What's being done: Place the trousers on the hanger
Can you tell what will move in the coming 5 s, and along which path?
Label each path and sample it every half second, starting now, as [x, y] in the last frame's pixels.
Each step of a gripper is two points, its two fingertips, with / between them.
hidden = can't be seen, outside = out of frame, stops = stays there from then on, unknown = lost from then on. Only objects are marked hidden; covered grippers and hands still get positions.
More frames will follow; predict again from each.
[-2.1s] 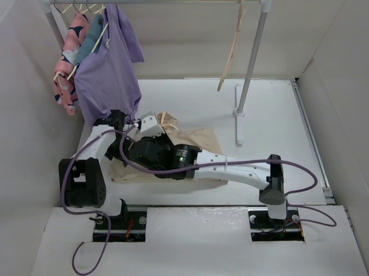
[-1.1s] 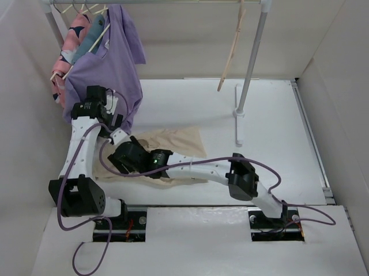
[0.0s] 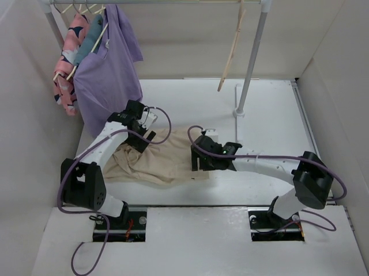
beige trousers: [159, 158] [159, 158] [159, 158] [167, 162] [184, 161] [190, 161] [190, 162] [187, 161] [182, 159] stops
robot's left gripper: [124, 139]/[140, 150] [133, 147]/[133, 148] [127, 148]/[128, 149] [132, 148]/[133, 149] [146, 136]/[146, 137] [136, 147]/[137, 148] [136, 157]/[137, 158] [134, 158]/[135, 159] [123, 171]/[126, 173] [119, 145]/[131, 153] [133, 151]/[135, 152]
robot's right gripper: [194, 167]/[210, 165] [199, 156]/[214, 159] [197, 154]/[198, 154] [207, 163]/[207, 163] [233, 161]/[233, 161] [236, 165]/[239, 166] [232, 145]/[246, 152] [234, 143]/[238, 146] [230, 132]/[230, 132] [229, 125]/[240, 128] [221, 163]/[221, 163]

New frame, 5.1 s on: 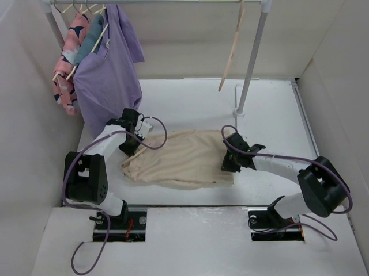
beige plastic hanger: [233, 45] [233, 45] [233, 45] [233, 45] [226, 40] [212, 37] [206, 58] [204, 106] [194, 156] stops
robot's left gripper: [129, 154]/[131, 155] [121, 126]/[135, 136] [121, 100]/[142, 112] [126, 97]/[148, 110] [140, 112]/[158, 126] [138, 114]/[157, 127] [137, 113]/[157, 125] [158, 111]/[174, 119] [180, 121]/[195, 129] [172, 130]/[187, 135] [179, 143]/[181, 144]
robot's right gripper: [223, 169]/[223, 169] [220, 152]/[234, 157] [253, 126]/[273, 134] [243, 50]/[262, 57] [222, 51]/[228, 53] [213, 51]/[214, 51] [218, 54]/[219, 54] [212, 123]/[212, 123] [194, 170]/[195, 170] [189, 173]/[190, 173] [189, 173]/[190, 173]

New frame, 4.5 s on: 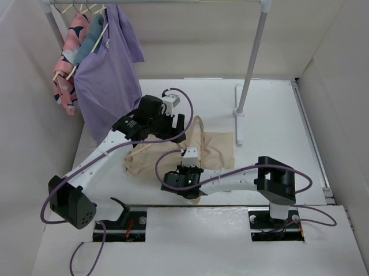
beige trousers: [182, 158] [182, 158] [182, 159] [182, 159] [182, 159] [180, 159] [171, 157] [166, 155] stops
beige plastic hanger: [193, 158] [194, 158] [185, 152] [186, 154] [186, 156] [183, 157] [182, 156] stops
robot's left gripper: [170, 132]/[186, 138] [179, 144]/[180, 144] [170, 138]/[171, 138] [168, 141]/[170, 141] [168, 144]/[169, 144] [164, 144]/[165, 144] [163, 144]/[165, 143] [160, 144]/[162, 144] stops
robot's right gripper: [189, 173]/[190, 173] [189, 173]/[190, 173] [187, 169]/[207, 168] [221, 169]/[238, 177] [219, 174]/[227, 178] [223, 174]/[223, 174] [216, 160]/[216, 160] [184, 157]/[184, 157] [176, 163]/[176, 163] [172, 162]/[179, 161] [181, 128]/[181, 128]

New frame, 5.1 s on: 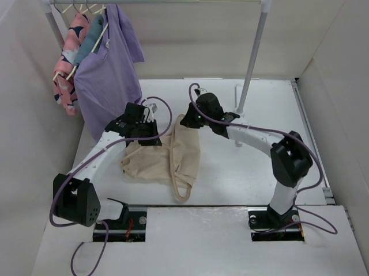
beige trousers: [164, 155] [158, 159] [161, 155] [160, 156] [160, 156] [161, 156] [163, 156] [163, 156] [164, 156] [165, 153] [166, 152]
beige plastic hanger: [179, 157] [173, 155] [176, 153] [177, 153] [177, 153] [182, 154] [188, 153] [191, 152] [194, 152] [198, 150] [199, 150]
robot's left gripper: [160, 144]/[161, 144] [168, 134]/[169, 134] [172, 134]/[173, 134] [172, 134]/[173, 134] [170, 134]/[171, 134] [170, 136]/[175, 136] [166, 123]/[176, 129] [166, 157]/[177, 161] [172, 164]/[174, 165] [183, 140]/[184, 141] [186, 129]/[187, 129]
robot's right gripper: [180, 124]/[180, 124] [172, 149]/[172, 149] [178, 138]/[184, 139] [172, 148]/[182, 147] [167, 149]/[179, 151] [172, 151]/[174, 152] [184, 150]/[186, 151] [186, 151]/[188, 151] [189, 150]/[191, 151] [199, 149]/[201, 150] [192, 147]/[193, 148]

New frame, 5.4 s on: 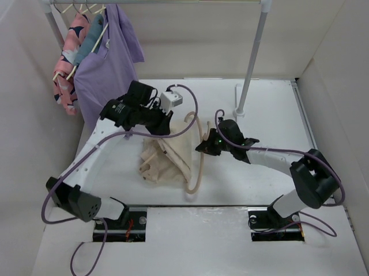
beige trousers: [168, 152] [184, 152] [208, 149] [215, 150] [216, 153] [220, 164] [217, 169] [216, 167] [220, 162] [222, 139] [222, 94]
beige plastic hanger: [197, 150] [210, 143] [221, 135] [225, 135] [225, 138] [230, 145] [233, 145] [234, 142] [236, 134] [236, 110] [238, 67]
robot's left gripper: [169, 131]/[170, 132] [149, 160]/[155, 169] [165, 116]/[170, 127] [206, 101]/[208, 124] [221, 95]/[222, 113] [226, 109]/[226, 112] [227, 107]/[227, 111] [226, 106]/[226, 110] [226, 102]/[227, 105] [210, 87]/[219, 112] [184, 115]/[199, 138]
robot's right gripper: [197, 150]/[198, 150] [208, 146]/[210, 147] [216, 132]/[218, 132] [221, 135]/[222, 135] [220, 139]/[222, 139] [223, 141]/[225, 141] [230, 140]/[241, 139] [237, 142]/[247, 141] [242, 137]/[242, 137] [240, 112]/[241, 112] [241, 66]/[241, 66]

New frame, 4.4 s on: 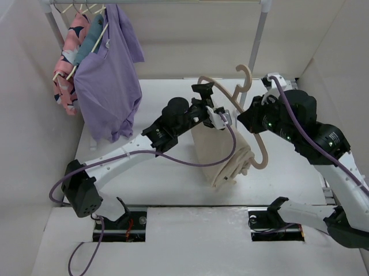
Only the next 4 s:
beige trousers: [222, 147] [222, 101] [225, 67] [213, 59] [215, 68] [223, 79] [208, 64] [210, 69] [212, 75]
beige plastic hanger: [235, 117] [238, 75] [237, 46] [224, 38] [220, 41] [223, 47] [215, 42] stops
robot's left gripper: [214, 83]/[222, 107] [187, 104]/[202, 128] [178, 136]/[192, 156] [177, 139]/[189, 159] [177, 139]/[189, 160] [177, 139]/[190, 159] [159, 137]/[179, 150] [134, 139]/[156, 143] [130, 138]/[152, 141]
robot's right gripper: [239, 115]/[240, 115] [239, 76]/[239, 76] [239, 39]/[240, 39] [219, 39]/[220, 39] [205, 56]/[228, 54] [221, 65]/[247, 62] [282, 143]/[300, 150] [275, 158]/[289, 171] [274, 158]/[288, 171]

